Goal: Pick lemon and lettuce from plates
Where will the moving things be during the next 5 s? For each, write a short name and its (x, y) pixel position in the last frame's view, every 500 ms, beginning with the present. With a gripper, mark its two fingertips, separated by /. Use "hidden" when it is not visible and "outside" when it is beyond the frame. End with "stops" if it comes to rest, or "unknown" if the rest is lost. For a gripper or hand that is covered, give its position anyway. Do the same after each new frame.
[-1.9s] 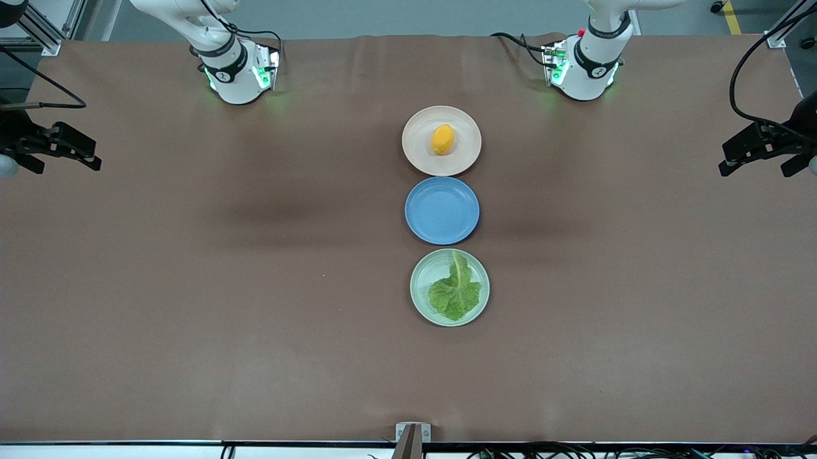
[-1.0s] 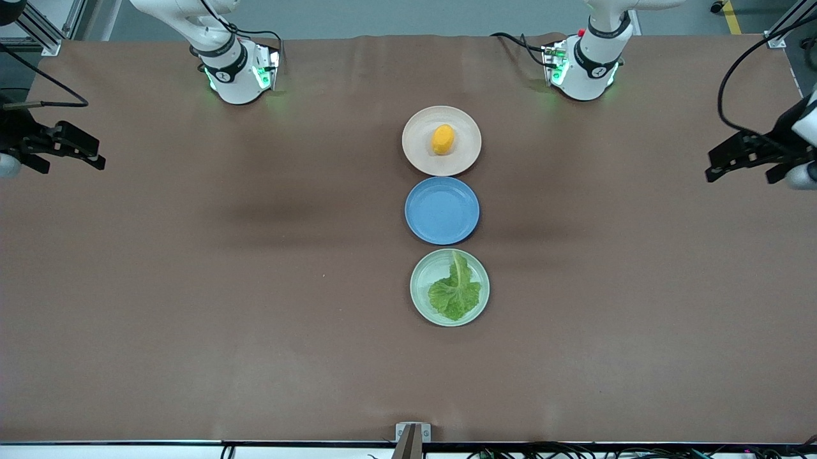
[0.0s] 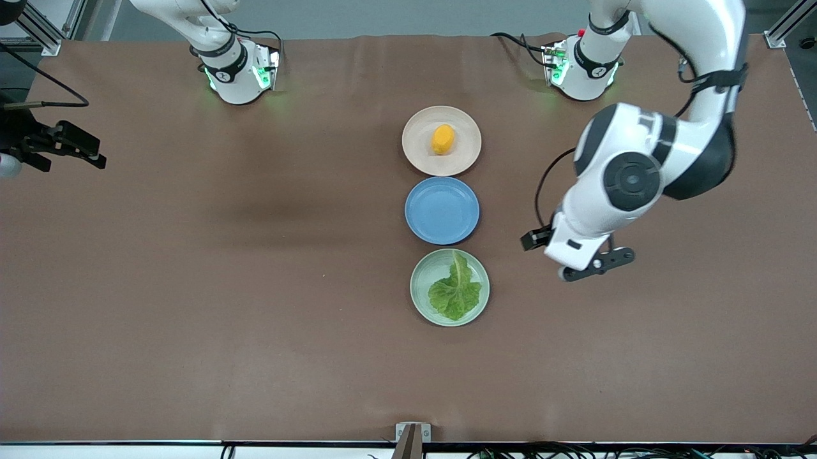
green lettuce leaf: (454, 288) (454, 288) (454, 288) (454, 288) (454, 288) (454, 287) (453, 285) (452, 282) (496, 276) (562, 268) (575, 258)
robot's left gripper: (533, 245)/(572, 232) (483, 271)/(509, 245) (456, 306)/(466, 274) (445, 302)/(455, 271) (442, 296)/(450, 269) (442, 291)/(447, 273) (440, 283)/(442, 279) (438, 280)/(438, 278) (460, 277)/(461, 275) (550, 264)/(550, 262) (568, 241)/(568, 240)
robot's right gripper: (51, 167)/(102, 164) (49, 166)/(100, 164) (47, 167)/(98, 165) (91, 181)/(137, 179) (190, 153)/(234, 162) (315, 129)/(353, 143) (388, 121)/(419, 136) (412, 120)/(439, 136) (426, 131)/(453, 146) (429, 137)/(454, 150) (432, 135)/(453, 145)

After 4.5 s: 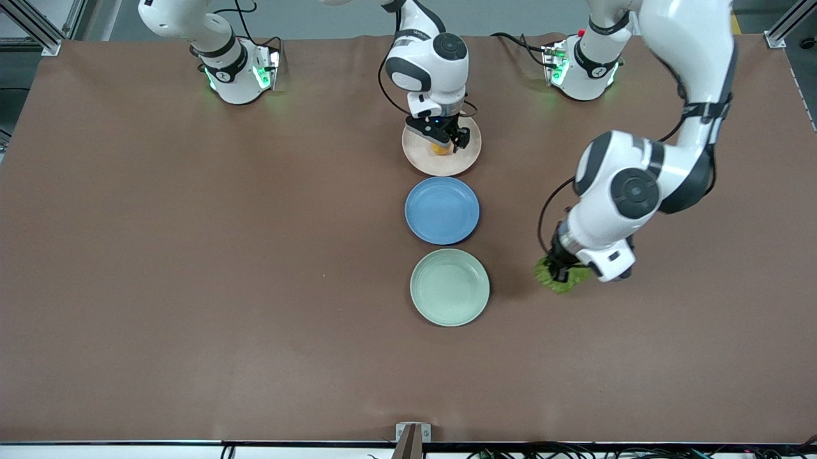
yellow lemon: (443, 139) (438, 147) (434, 156) (395, 189) (307, 219) (246, 229) (228, 230) (222, 229) (228, 229) (234, 229) (235, 229)
green lettuce leaf: (562, 269) (574, 258) (587, 247) stops
robot's left gripper: (546, 265)/(546, 263) (566, 242)/(567, 240) (583, 240)/(583, 239) (580, 241)/(580, 239) (583, 255)/(583, 238) (592, 280)/(591, 248) (582, 273)/(603, 250) (588, 250)/(624, 245) (643, 219)/(684, 222) (688, 187)/(739, 190) (718, 171)/(778, 174)
robot's right gripper: (429, 137)/(454, 150) (431, 135)/(453, 145) (432, 145)/(450, 153) (390, 185)/(410, 192) (292, 219)/(315, 223) (228, 229)/(251, 230) (201, 232)/(224, 231) (215, 230)/(236, 227) (222, 232)/(243, 228) (224, 232)/(244, 229) (217, 234)/(248, 229)

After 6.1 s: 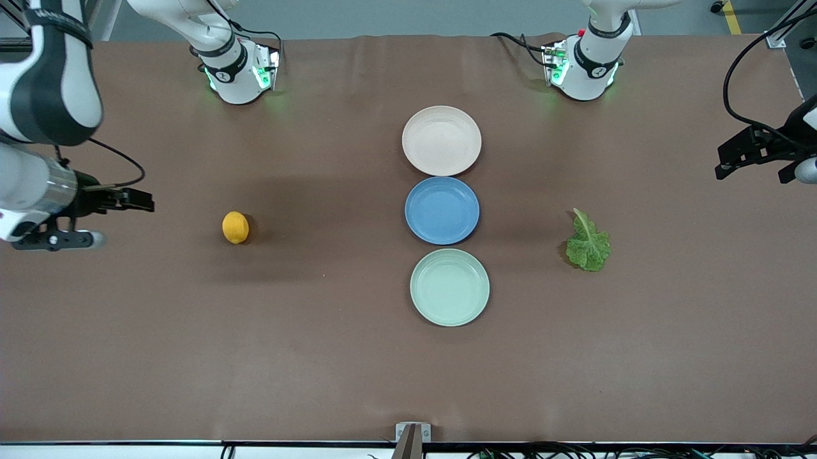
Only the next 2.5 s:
robot's right gripper: (107, 209)/(151, 207) (53, 206)/(102, 206) (47, 198)/(97, 199) (48, 193)/(98, 194) (51, 178)/(101, 179) (57, 170)/(106, 171)

